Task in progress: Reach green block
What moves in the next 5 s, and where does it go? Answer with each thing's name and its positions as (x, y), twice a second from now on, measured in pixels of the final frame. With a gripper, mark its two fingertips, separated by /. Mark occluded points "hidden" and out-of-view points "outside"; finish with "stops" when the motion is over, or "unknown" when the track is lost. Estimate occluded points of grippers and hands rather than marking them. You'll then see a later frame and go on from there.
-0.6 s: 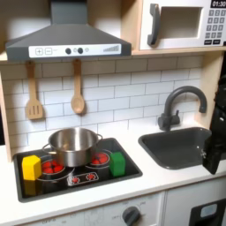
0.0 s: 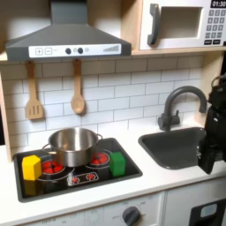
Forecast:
gripper: (206, 170)/outside (183, 164)/(203, 158) (163, 154)/(183, 148) (145, 146)/(163, 141) (129, 142)/(147, 138) (116, 141)/(133, 137) (108, 145)/(125, 141) (103, 150)/(121, 146) (104, 154)/(122, 151) (105, 157)/(123, 154) (107, 162)/(124, 158)

